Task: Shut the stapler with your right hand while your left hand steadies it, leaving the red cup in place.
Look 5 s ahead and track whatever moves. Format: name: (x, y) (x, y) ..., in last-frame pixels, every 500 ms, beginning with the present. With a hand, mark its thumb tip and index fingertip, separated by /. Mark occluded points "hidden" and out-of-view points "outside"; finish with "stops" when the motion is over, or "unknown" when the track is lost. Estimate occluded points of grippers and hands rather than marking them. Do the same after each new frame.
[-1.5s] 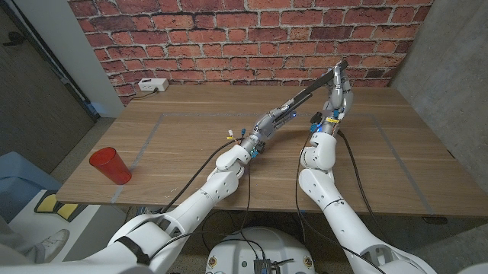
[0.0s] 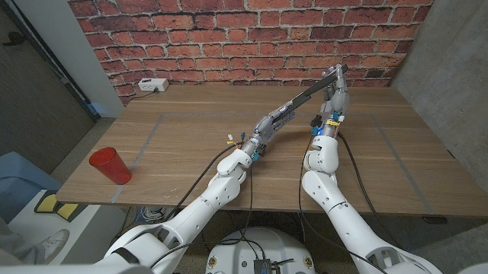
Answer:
black stapler: (308, 94) (307, 94) (305, 94) (304, 93) (303, 93) (301, 93) (299, 93) (296, 92) (293, 92) (291, 95) (289, 95)
left robot hand: (291, 102)/(294, 113) (290, 102)/(293, 113) (289, 101)/(291, 113) (288, 101)/(289, 111) (286, 99)/(286, 111) (284, 100)/(284, 111) (281, 99)/(281, 110) (278, 99)/(278, 108) (276, 98)/(275, 107) (275, 98)/(273, 105) (274, 97)/(271, 104)
right robot hand: (339, 68)/(339, 65) (342, 70)/(340, 67) (345, 72)/(341, 70) (346, 73)/(341, 71) (349, 77)/(343, 75) (350, 81)/(345, 80) (348, 84)/(342, 83) (344, 86)/(338, 87) (340, 88)/(334, 91) (335, 89)/(330, 93) (333, 90)/(328, 93)

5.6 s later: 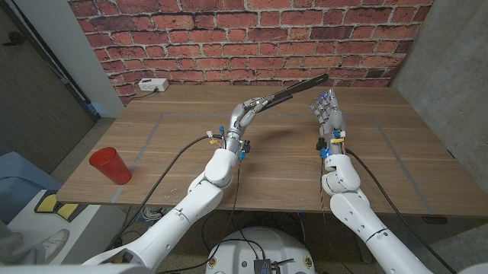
black stapler: (287, 94) (287, 93) (287, 94) (287, 95) (287, 97) (288, 99) (289, 100) (290, 101) (292, 102) stops
left robot hand: (274, 97)/(270, 103) (273, 95)/(269, 102) (273, 96)/(269, 102) (274, 98)/(269, 102) (275, 99)/(269, 102) (277, 100)/(270, 103) (278, 101)/(271, 104) (280, 102)/(272, 105) (281, 103)/(273, 106) stops

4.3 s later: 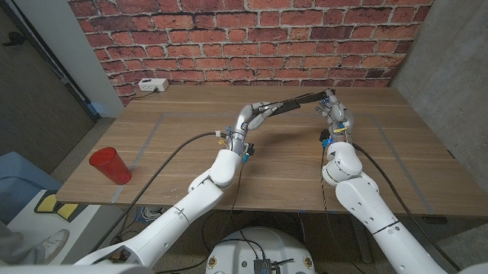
right robot hand: (328, 91)/(325, 99) (328, 92)/(325, 100) (328, 93)/(325, 102) (328, 94)/(325, 102) (327, 92)/(325, 101) (324, 91)/(324, 95) (322, 93)/(325, 89) (320, 93)/(323, 88) (318, 92)/(320, 87) (318, 90)/(319, 88) (326, 81)/(320, 87)

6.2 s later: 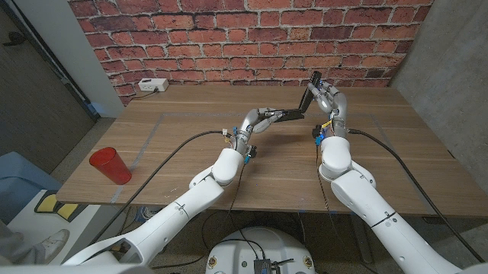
black stapler: (293, 103) (293, 103) (292, 103) (291, 103) (289, 103) (286, 104) (284, 105) (282, 106) (281, 107) (280, 111) (279, 110)
right robot hand: (309, 84)/(319, 82) (307, 86)/(318, 83) (305, 87)/(316, 83) (301, 88)/(311, 82) (296, 90)/(304, 81) (289, 93)/(295, 82) (283, 96)/(287, 84) (279, 99)/(281, 87) (275, 100)/(277, 89) (270, 98)/(274, 90) (271, 96)/(276, 88)

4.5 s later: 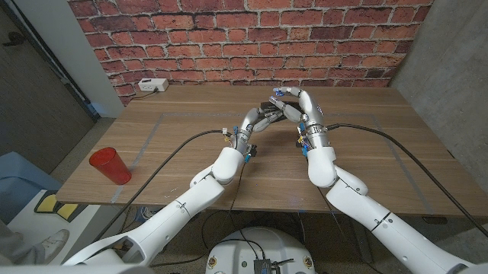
black stapler: (280, 111) (279, 110) (277, 110) (276, 109) (273, 107) (271, 106) (267, 105) stops
left robot hand: (283, 112)/(276, 110) (282, 111)/(275, 110) (280, 110)/(273, 109) (278, 109)/(271, 108) (274, 108)/(268, 107) (273, 107)/(266, 106) stops
right robot hand: (270, 98)/(274, 90) (271, 96)/(276, 88) (270, 98)/(276, 85) (268, 100)/(276, 82) (265, 105)/(273, 78) (263, 109)/(270, 78) (262, 112)/(266, 80) (260, 114)/(262, 79) (260, 117)/(257, 79) (262, 120)/(256, 81) (263, 123)/(256, 83)

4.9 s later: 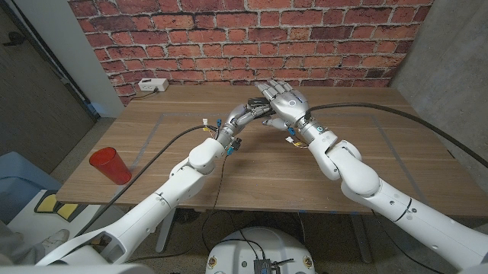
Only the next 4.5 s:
right robot hand: (263, 123)/(256, 83) (266, 123)/(257, 84) (266, 123)/(256, 86) (262, 124)/(252, 87) (259, 123)/(249, 86) (259, 121)/(248, 86) (259, 121)/(247, 86) (260, 121)/(247, 87) (262, 122)/(248, 90) (265, 122)/(249, 93)

